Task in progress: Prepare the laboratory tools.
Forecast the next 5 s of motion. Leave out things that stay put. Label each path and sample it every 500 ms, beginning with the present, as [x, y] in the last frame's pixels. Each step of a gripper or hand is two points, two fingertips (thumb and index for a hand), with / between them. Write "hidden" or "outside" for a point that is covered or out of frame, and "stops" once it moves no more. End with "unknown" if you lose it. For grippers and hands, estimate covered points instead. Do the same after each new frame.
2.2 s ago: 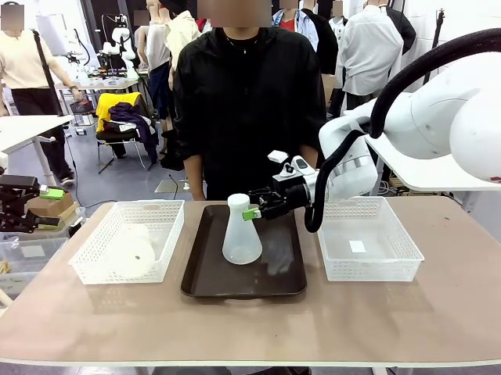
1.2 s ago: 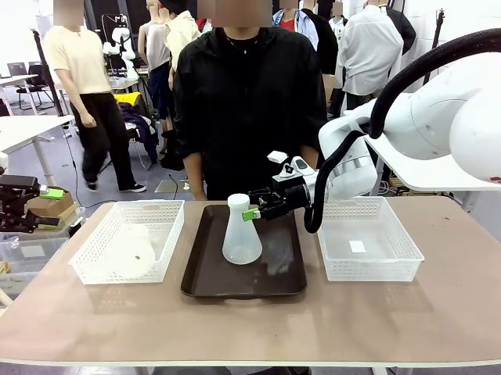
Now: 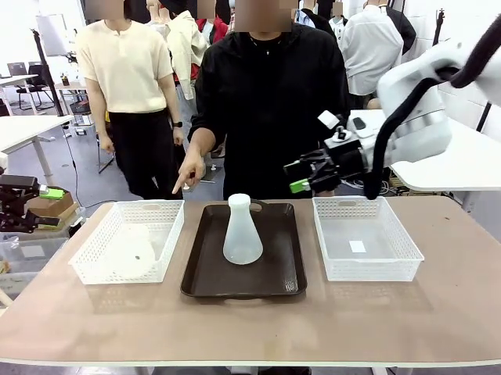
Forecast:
hand on the left: [193, 186]/[173, 193] [190, 186]/[169, 194] [187, 185]/[165, 195] [184, 185]/[162, 196] stops
hand on the right: [315, 205]/[321, 215] [310, 205]/[315, 215] [305, 205]/[309, 215] [301, 205]/[305, 216] [299, 205]/[304, 216] stops
robot's left gripper: [62, 197]/[59, 222] [62, 197]/[59, 222] [62, 197]/[59, 222] [76, 177]/[70, 200] [115, 165]/[93, 181] [125, 196]/[90, 207] [139, 205]/[103, 214] [140, 203]/[104, 212] [145, 217]/[110, 226] [155, 220]/[122, 226] [153, 227]/[121, 234]
robot's right gripper: [282, 172]/[287, 188] [328, 168]/[327, 185] stops

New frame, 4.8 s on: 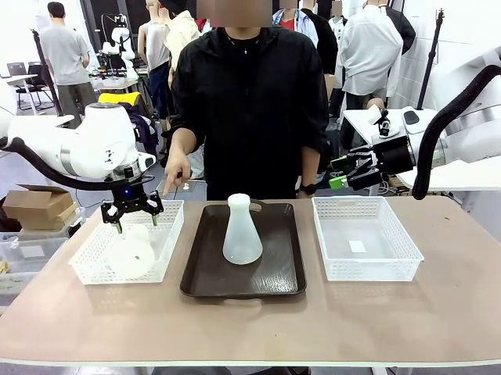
hand on the left: [182, 184]/[164, 195] [182, 184]/[164, 195] [183, 184]/[164, 195] [183, 184]/[165, 195] [183, 183]/[165, 195] [183, 183]/[165, 195] [182, 183]/[165, 195] [182, 182]/[164, 195] [197, 168]/[186, 174] [226, 180]/[220, 191] [234, 185]/[229, 198]
hand on the right: [295, 205]/[300, 216] [295, 205]/[300, 216] [295, 205]/[300, 216] [295, 205]/[300, 216] [295, 205]/[300, 216] [295, 205]/[299, 216] [294, 205]/[299, 216] [294, 205]/[299, 216] [295, 205]/[300, 216] [302, 205]/[307, 215] [309, 204]/[314, 214]
robot's left gripper: [155, 225]/[122, 232] [154, 230]/[123, 238] [155, 232]/[123, 240] [154, 233]/[125, 240] [149, 234]/[131, 239] stops

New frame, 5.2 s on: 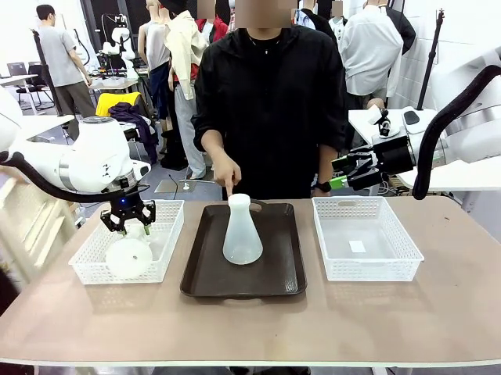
translucent conical flask with white cap: [130, 252] [130, 252] [129, 245] [129, 212] [136, 179] [138, 170] [139, 166] [157, 157] [165, 163] [166, 179] [184, 199]
hand on the left: [236, 184]/[230, 197] [230, 184]/[225, 199] [225, 184]/[220, 199] stops
hand on the right: [311, 204]/[315, 214] [307, 205]/[312, 215] [301, 205]/[305, 215] [298, 205]/[303, 215] stops
robot's left gripper: [147, 234]/[128, 239] [147, 234]/[128, 239] [147, 223]/[128, 227] [147, 183]/[129, 188] [149, 147]/[133, 155] [153, 126]/[143, 133] [153, 125]/[143, 133] [165, 104]/[160, 111] [169, 131]/[170, 133] [172, 136]/[172, 138] [191, 155]/[192, 152]

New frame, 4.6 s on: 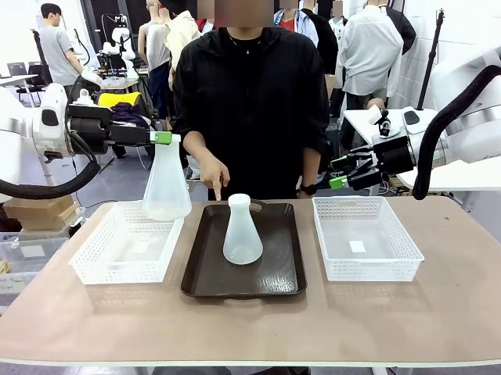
translucent conical flask with white cap: [167, 182] [189, 203] [203, 228] [208, 241] [208, 244] [211, 246] [214, 248] [214, 250] [211, 252] stops
robot's left gripper: [172, 137]/[172, 139] [196, 162]/[197, 157] [206, 192]/[209, 184] [210, 211]/[214, 201] [210, 214]/[213, 203] [217, 215]/[219, 204] [222, 222]/[223, 211] [221, 222]/[221, 212] [216, 225]/[217, 209] [205, 235]/[209, 215] [196, 236]/[199, 216]

